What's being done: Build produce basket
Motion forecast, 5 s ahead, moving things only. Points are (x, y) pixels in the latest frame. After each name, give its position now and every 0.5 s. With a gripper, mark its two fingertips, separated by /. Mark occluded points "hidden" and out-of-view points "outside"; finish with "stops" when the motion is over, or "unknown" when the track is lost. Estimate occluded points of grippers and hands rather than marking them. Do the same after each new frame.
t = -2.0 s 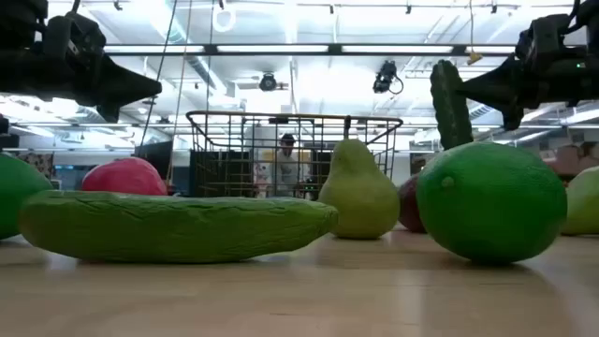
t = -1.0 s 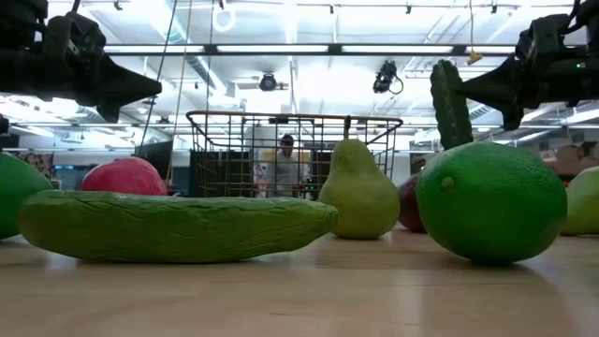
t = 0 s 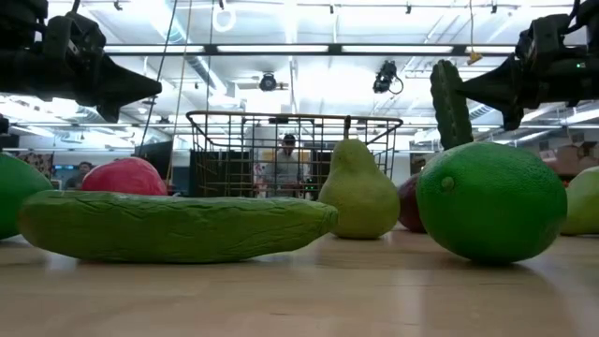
robot's left gripper: (163, 91)/(162, 89) (163, 91)/(162, 89) (163, 91)/(162, 89) (163, 91)/(162, 89) (163, 91)/(162, 89) (163, 91)/(162, 89) (163, 91)/(162, 89) (163, 91)/(162, 89) (165, 35)/(164, 32) outside outside

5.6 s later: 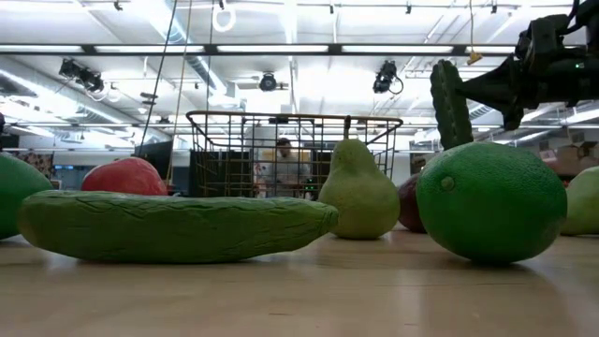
robot's left gripper: outside outside outside outside outside outside outside (162, 17)/(178, 5) (177, 24)/(193, 12) (196, 15)/outside (196, 15)/outside
robot's right gripper: (453, 91)/(453, 92) (461, 36)/(460, 38) outside outside outside outside outside (416, 6)/(424, 32) (445, 37)/(456, 58) (494, 87)/(508, 101) (488, 116)/(473, 119)

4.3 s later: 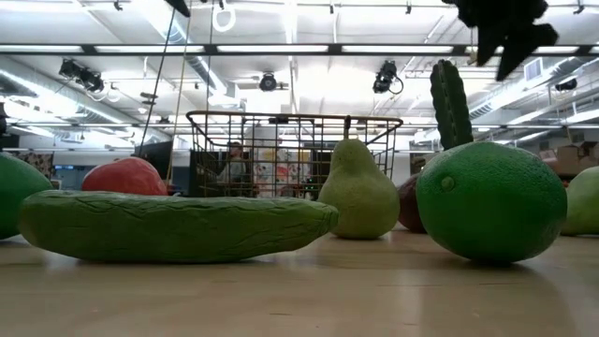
green pear: (593, 200) (593, 200) (593, 200) (593, 200) (593, 200) (593, 200) (593, 200) (593, 200) (564, 126) (370, 30) (333, 80)
robot's right gripper: (482, 70)/(501, 83) (507, 109)/(494, 118) (493, 145)/(482, 146) (538, 135)/(537, 146) (595, 137)/(585, 152) (581, 173)/(572, 183) outside/(595, 213) outside (533, 122)/(535, 145) (348, 19)/(367, 55) (313, 67)/(336, 99)

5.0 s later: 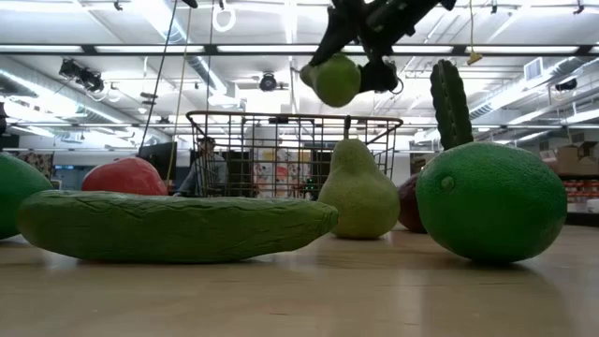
green pear: (333, 80) (321, 118) (308, 156) (299, 187) (279, 188) (267, 188) stops
wire basket: (294, 168) (294, 168) (294, 168) (294, 168) (271, 168) (256, 168) stops
robot's left gripper: (197, 9)/outside (194, 32)/(210, 21) (200, 45)/(217, 35) (200, 39)/(216, 27) (203, 9)/outside outside (199, 11)/outside (185, 90)/(188, 78) (199, 104)/(203, 97) (191, 61)/(196, 40) (155, 122)/(153, 113)
robot's right gripper: (313, 67)/(336, 99) (332, 79)/(356, 105) (399, 116)/(423, 128) (415, 132)/(439, 146) (382, 142)/(410, 160) (377, 126)/(403, 151) (407, 77)/(425, 112) (420, 53)/(435, 89) (421, 54)/(437, 89) (419, 58)/(435, 90) (423, 59)/(438, 91)

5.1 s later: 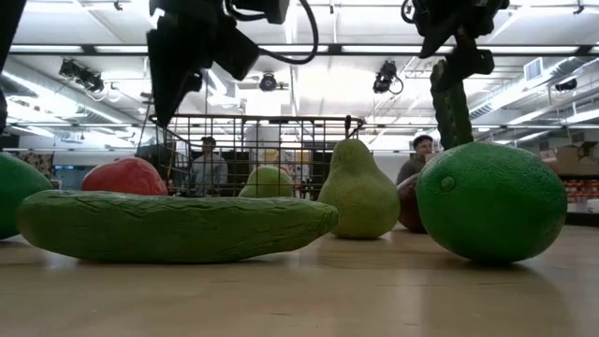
robot's left gripper: (161, 125)/(160, 118) (179, 133)/(177, 129) (248, 66)/(254, 51) outside (277, 64)/(280, 39) (297, 126)/(300, 115) (317, 124)/(322, 116) (361, 22)/(369, 2) outside outside outside
robot's right gripper: (424, 60)/(439, 92) (428, 73)/(446, 99) (418, 92)/(440, 108) (437, 138)/(459, 147) (443, 100)/(466, 116) (441, 96)/(466, 114) (441, 95)/(466, 113) (455, 108)/(476, 118) (440, 122)/(458, 129) (406, 157)/(422, 157) (399, 178)/(418, 177)

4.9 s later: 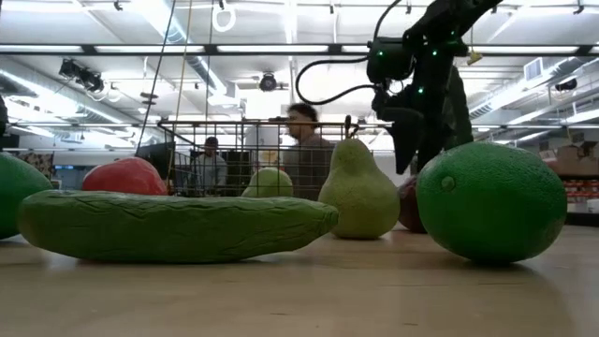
green pear: (269, 189) (269, 189) (269, 189) (269, 189) (269, 189) (269, 189) (269, 189) (269, 189) (248, 188) (232, 189) (228, 190)
small orange pumpkin: hidden hidden hidden hidden hidden hidden (342, 29) (318, 59) (288, 148) (272, 192) (271, 194)
robot's right gripper: (399, 173)/(419, 174) (398, 196)/(416, 192) (409, 209)/(425, 203) (414, 187)/(424, 186) (421, 152)/(433, 156) (384, 64)/(396, 84) (341, 11)/(348, 41) (313, 43)/(323, 70) (308, 45)/(324, 82) (325, 28)/(338, 81) outside/(366, 56)

